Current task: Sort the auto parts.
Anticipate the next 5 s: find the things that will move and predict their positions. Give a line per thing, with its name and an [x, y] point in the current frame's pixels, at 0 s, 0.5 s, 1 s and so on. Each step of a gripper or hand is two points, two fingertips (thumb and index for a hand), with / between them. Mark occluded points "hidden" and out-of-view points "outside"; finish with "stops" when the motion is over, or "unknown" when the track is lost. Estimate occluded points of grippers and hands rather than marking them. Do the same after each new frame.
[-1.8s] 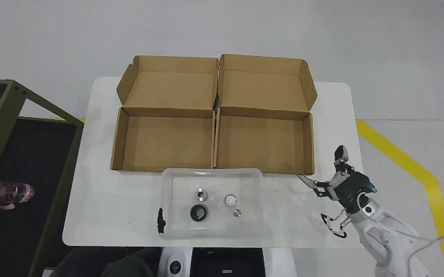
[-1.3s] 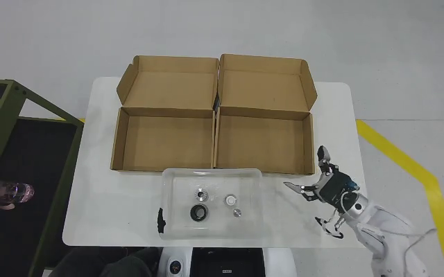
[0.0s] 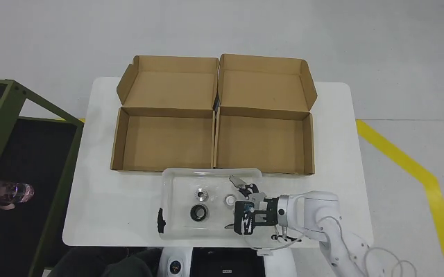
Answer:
small white bottle: [230, 201] [229, 201] [229, 201] [236, 190] [249, 171] [262, 153] [263, 140] [261, 129] [243, 130] [241, 128] [240, 128]
robot's right gripper: [227, 229]/[230, 179] [226, 223]/[231, 175] [224, 207]/[225, 191] [216, 205]/[217, 192] [220, 192]/[223, 176] [254, 157]/[259, 144] [264, 140]/[269, 129] [254, 130]/[259, 121] [237, 132]/[243, 123] [235, 131]/[240, 122] [227, 144]/[244, 111]

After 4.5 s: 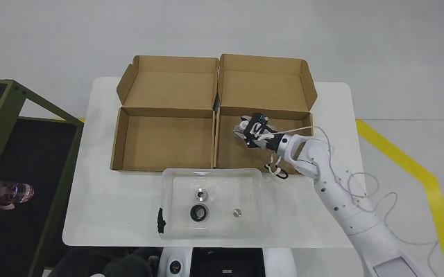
small silver metal plug: [237, 213] [237, 213] hidden hidden hidden [237, 213] [237, 213] [237, 213] [233, 213] [222, 194] [219, 175]
robot's right gripper: [235, 131]/[240, 122] [227, 144]/[244, 111] [231, 171]/[244, 125] [233, 206]/[240, 155] [238, 223]/[237, 173] [237, 230]/[233, 182] [239, 228]/[233, 184] [237, 221]/[232, 197] [230, 213]/[229, 209] [217, 197]/[217, 193] [217, 175]/[218, 171]

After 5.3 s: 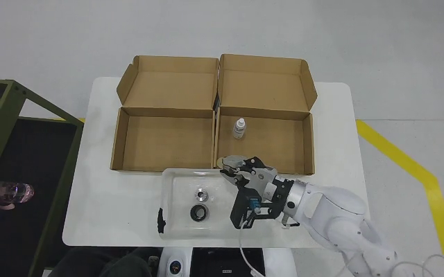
small silver metal plug: [223, 164] [231, 158] [242, 150] [251, 144] hidden hidden hidden hidden [257, 131] stops
robot's right gripper: [222, 166]/[224, 162] [229, 160]/[231, 155] [241, 153]/[242, 149] [253, 144]/[254, 140] [256, 137]/[257, 133] [256, 135]/[256, 131] [253, 138]/[258, 121] [252, 139]/[260, 117] [234, 173]/[239, 146] [211, 196]/[212, 167] [205, 202]/[205, 178]

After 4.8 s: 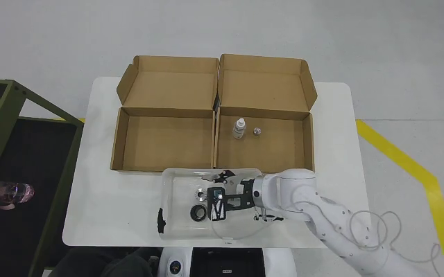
silver metal bushing: [201, 195] [201, 195] hidden [201, 195] [195, 194] [187, 194] [188, 185] [195, 168] hidden hidden hidden
robot's right gripper: [207, 201]/[206, 175] [206, 201]/[206, 177] [205, 202]/[204, 179] [200, 205]/[198, 183] [197, 202]/[196, 189] [185, 203]/[183, 188] [182, 195]/[182, 178] [190, 176]/[191, 158] [188, 162]/[190, 146] [186, 145]/[189, 130] [190, 138]/[193, 125]

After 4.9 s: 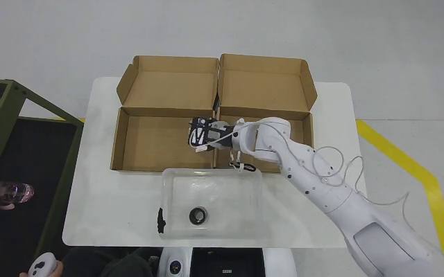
white handheld controller: [42, 267] [47, 256] [51, 253] [51, 253] [34, 264] [24, 271] hidden hidden hidden hidden hidden
human hand: [22, 274]/[60, 262] [31, 258]/[64, 249] [36, 254]/[67, 246] [35, 256]/[67, 247] [18, 269]/[50, 260] [8, 276]/[40, 267] outside outside outside outside outside
robot's right gripper: [190, 139]/[192, 126] [189, 133]/[192, 121] [190, 135]/[192, 124] [189, 137]/[191, 125] [183, 137]/[185, 119] [173, 147]/[175, 126] [186, 176]/[186, 153] [192, 203]/[191, 177] [199, 221]/[197, 196] [204, 226]/[201, 201] [201, 231]/[196, 200]

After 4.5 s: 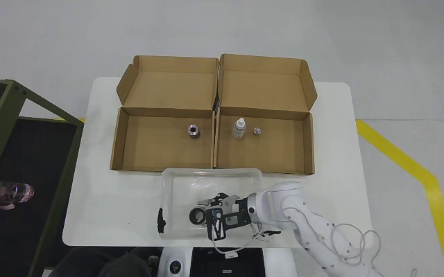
black bearing ring: [198, 215] [196, 215] [194, 215] [190, 212] [187, 203] [184, 188] [184, 171] [188, 157] [187, 153] [187, 149] [186, 145]
robot's right gripper: [204, 226]/[201, 201] [201, 231]/[196, 200] [196, 229]/[191, 199] [189, 224]/[186, 203] [185, 216]/[183, 193] [181, 200]/[180, 175] [180, 184]/[180, 158] [183, 170]/[184, 145] [181, 157]/[183, 135] [181, 155]/[184, 136] [183, 157]/[185, 138]

